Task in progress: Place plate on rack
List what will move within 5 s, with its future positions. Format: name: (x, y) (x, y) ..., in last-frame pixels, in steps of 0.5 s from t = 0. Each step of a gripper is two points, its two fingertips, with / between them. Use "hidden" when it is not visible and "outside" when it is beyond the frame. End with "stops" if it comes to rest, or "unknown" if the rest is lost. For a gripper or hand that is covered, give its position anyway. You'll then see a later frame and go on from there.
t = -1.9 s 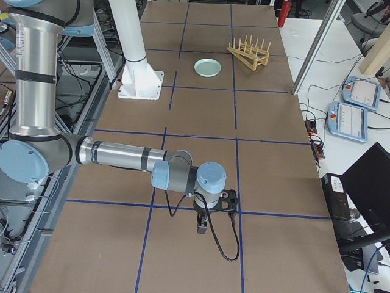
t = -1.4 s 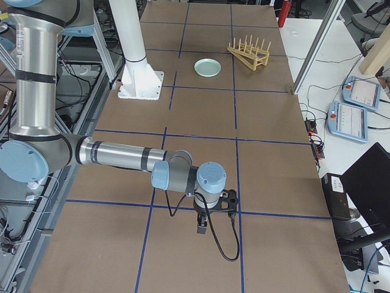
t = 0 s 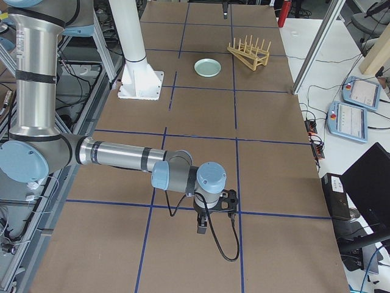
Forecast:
pale green plate: (208, 68) (208, 68) (208, 68) (208, 68) (208, 68) (208, 68) (207, 67) (212, 57) (219, 43) (226, 29) (239, 12)
robot's left gripper: (226, 17)/(225, 22) (219, 39)/(219, 45) (212, 56)/(213, 63) (209, 68)/(210, 77) (209, 72)/(211, 81) (209, 73)/(211, 81) (209, 76)/(210, 80) (210, 77)/(210, 78) (215, 63)/(215, 63) (230, 32)/(230, 32) (242, 10)/(242, 10)

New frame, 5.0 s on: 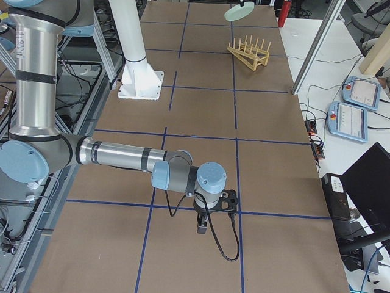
pale green plate: (239, 11) (246, 15) (253, 19) (258, 22) (259, 25) (262, 27) (263, 28) (263, 31) (263, 34) (261, 39) (261, 43)
robot's left gripper: (243, 10)/(243, 10) (250, 6)/(250, 6) (258, 5)/(258, 4) (259, 13)/(260, 13) (260, 16)/(260, 15) (264, 17)/(264, 16) (265, 18)/(265, 18) (266, 21)/(267, 21) (265, 26)/(266, 26) (263, 31)/(263, 31) (263, 32)/(263, 31)

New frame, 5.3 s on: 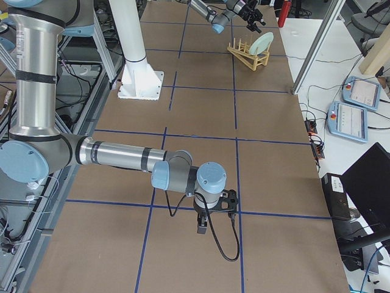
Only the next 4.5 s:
robot's left gripper: (261, 35)/(264, 29) (260, 35)/(264, 28) (258, 25)/(261, 22) (252, 15)/(252, 18) (248, 3)/(245, 10) outside/(232, 6) outside/(221, 3) outside/(217, 0) stops

